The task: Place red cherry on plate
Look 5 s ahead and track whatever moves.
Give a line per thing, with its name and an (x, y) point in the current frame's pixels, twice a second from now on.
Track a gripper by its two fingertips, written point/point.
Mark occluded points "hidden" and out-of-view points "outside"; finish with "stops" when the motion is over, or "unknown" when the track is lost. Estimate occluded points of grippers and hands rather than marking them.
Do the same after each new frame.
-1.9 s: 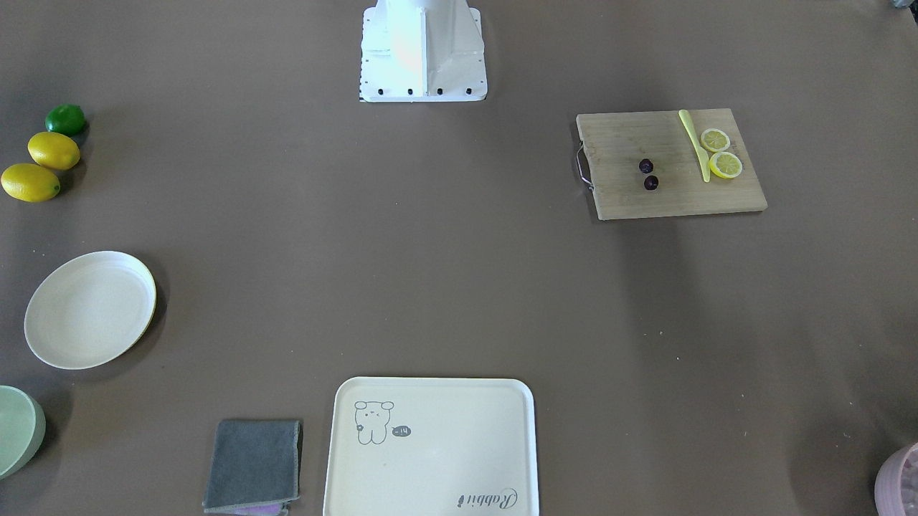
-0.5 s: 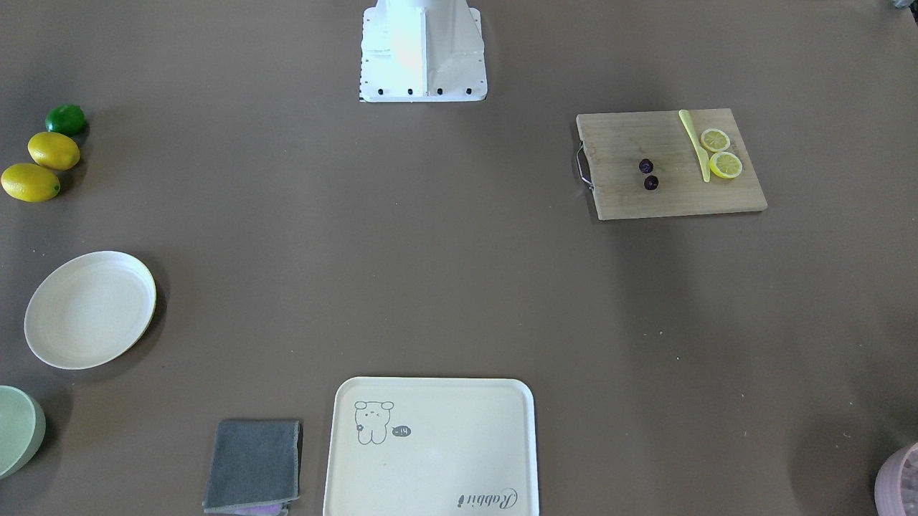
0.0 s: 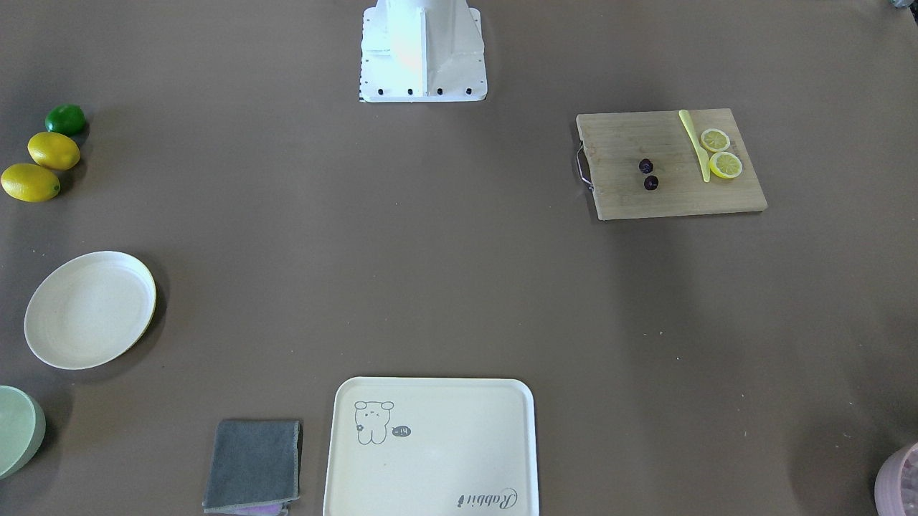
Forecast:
round cream plate: (90, 310) (90, 310) (90, 310) (90, 310) (96, 312) (103, 315) (198, 287) (295, 257) (366, 236) (420, 221) (420, 226)
robot's left gripper: outside outside outside outside outside outside outside/(898, 175) (814, 192)/(771, 181) (729, 173)/(690, 164) (684, 167)/(648, 162) (669, 175)/(638, 171)
robot's right gripper: outside outside outside (41, 296)/outside (55, 302)/(22, 301) (52, 307)/(48, 307) (122, 290)/(120, 290) (273, 241)/(271, 241) (357, 214)/(355, 214) (374, 206)/(372, 205) (382, 213)/(354, 209)

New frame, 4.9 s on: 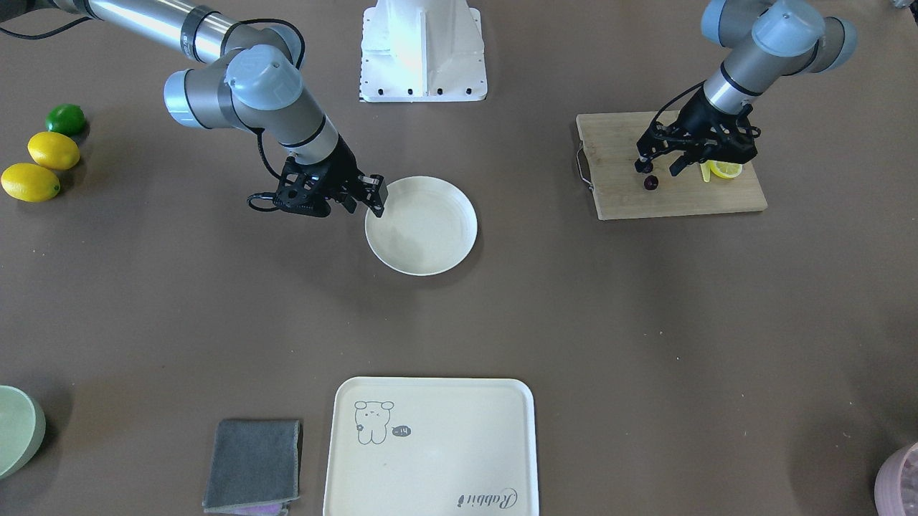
pair of dark red cherries: (648, 175) (648, 175) (648, 175) (618, 175) (580, 175) (540, 177) (471, 201) (413, 221) stops
robot's left gripper: (670, 174)/(638, 169) (663, 184)/(637, 181) (656, 185)/(643, 184) (652, 185)/(645, 184) (626, 182)/(620, 181) (542, 185)/(536, 184) (440, 209)/(433, 208) (426, 217)/(407, 217) (489, 207)/(446, 201) (637, 212)/(582, 200) (852, 223)/(790, 201)
robot's right gripper: (381, 213)/(356, 209) (386, 213)/(344, 207) (370, 215)/(327, 210) (293, 228)/(247, 227) (201, 242)/(151, 245) (100, 236)/(46, 243) (31, 220)/outside (6, 210)/outside outside outside outside

